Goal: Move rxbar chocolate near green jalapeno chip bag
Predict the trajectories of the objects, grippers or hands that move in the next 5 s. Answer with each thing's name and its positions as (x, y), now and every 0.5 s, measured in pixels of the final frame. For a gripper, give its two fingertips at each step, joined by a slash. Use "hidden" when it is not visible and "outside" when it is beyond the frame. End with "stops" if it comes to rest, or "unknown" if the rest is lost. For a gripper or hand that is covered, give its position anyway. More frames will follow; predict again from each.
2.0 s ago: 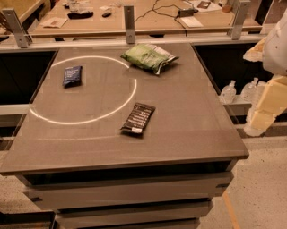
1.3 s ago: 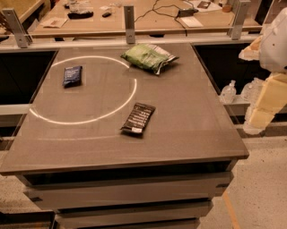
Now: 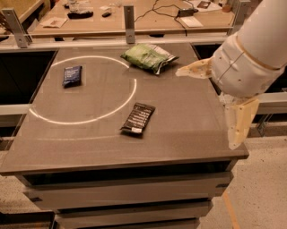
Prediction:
robot gripper: (176, 74)/(232, 148) (170, 69)/(230, 144) (161, 54)/(226, 131) (131, 40)/(208, 112) (108, 38)/(191, 101) (89, 42)/(174, 92) (91, 44)/(167, 85) (100, 50)/(169, 86) (103, 63)/(166, 95) (104, 75)/(165, 104) (111, 80)/(168, 110)

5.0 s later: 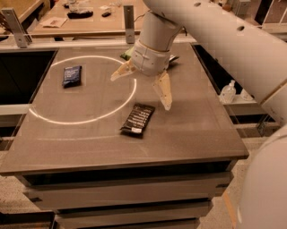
black rxbar chocolate bar: (138, 119) (138, 119) (138, 119) (138, 119) (138, 119) (140, 119) (147, 120) (148, 89) (150, 58) (151, 38) hidden
robot gripper: (111, 80)/(168, 110) (116, 93)/(174, 119) (116, 112)/(175, 134) (115, 115)/(176, 137) (116, 117)/(173, 137) (124, 120)/(163, 133) (132, 123)/(153, 129) (132, 86)/(156, 102) (132, 50)/(158, 75) (132, 25)/(159, 57) outside

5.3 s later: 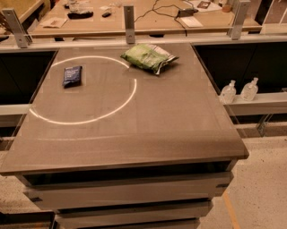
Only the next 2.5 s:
black rxbar chocolate bar: hidden (140, 2) (146, 8) (153, 17) (154, 30) (156, 42)
robot gripper: outside outside outside (154, 4)/(149, 27) (155, 16)/(150, 39) (156, 29)/(151, 51)

